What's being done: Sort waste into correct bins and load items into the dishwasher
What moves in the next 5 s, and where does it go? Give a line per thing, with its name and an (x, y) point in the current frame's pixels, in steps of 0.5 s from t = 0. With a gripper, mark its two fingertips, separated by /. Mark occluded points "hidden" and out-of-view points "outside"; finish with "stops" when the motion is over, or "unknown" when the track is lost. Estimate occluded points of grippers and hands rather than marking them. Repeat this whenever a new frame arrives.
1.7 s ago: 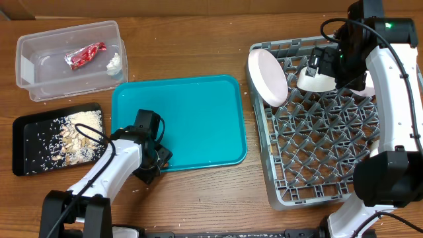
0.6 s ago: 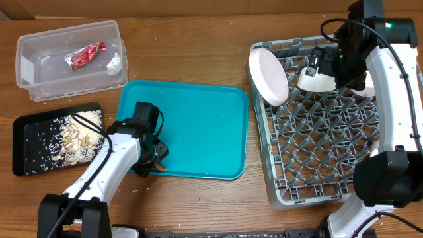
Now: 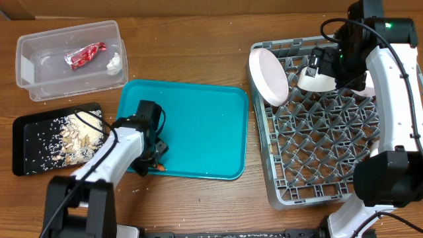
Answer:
orange carrot: (147, 162) (133, 148) (92, 141) (67, 141) (66, 149) (67, 151) hidden hidden hidden (67, 151) (67, 151)
robot's left gripper: (144, 169)/(157, 155) (140, 158)/(143, 155) (89, 138)/(91, 136) (64, 145)/(65, 142) (72, 155)/(78, 147) (57, 136)/(72, 120) (101, 130)/(128, 118) (103, 128)/(135, 119) (90, 169)/(127, 153) (91, 173)/(128, 157) (91, 173)/(128, 157)
robot's right gripper: (305, 77)/(338, 85) (305, 77)/(338, 86) (305, 77)/(338, 86) (305, 77)/(338, 86) (305, 77)/(338, 86) (303, 67)/(336, 75) (287, 78)/(318, 80) (301, 69)/(337, 71) (306, 119)/(342, 120) (304, 121)/(340, 123) (310, 125)/(348, 125)

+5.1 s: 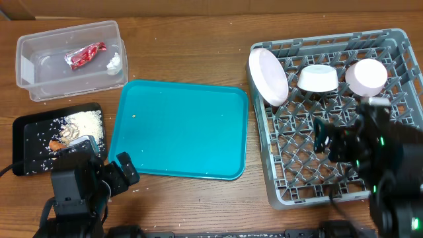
robot's left gripper: (91, 173)/(128, 157) (91, 174)/(128, 157) (92, 174)/(128, 157) (92, 174)/(128, 157) (92, 174)/(128, 157) (92, 176)/(128, 159) (95, 151)/(131, 142) (107, 141)/(143, 139) stops
robot's right gripper: (313, 129)/(352, 127) (311, 140)/(349, 135) (301, 137)/(337, 131) stops

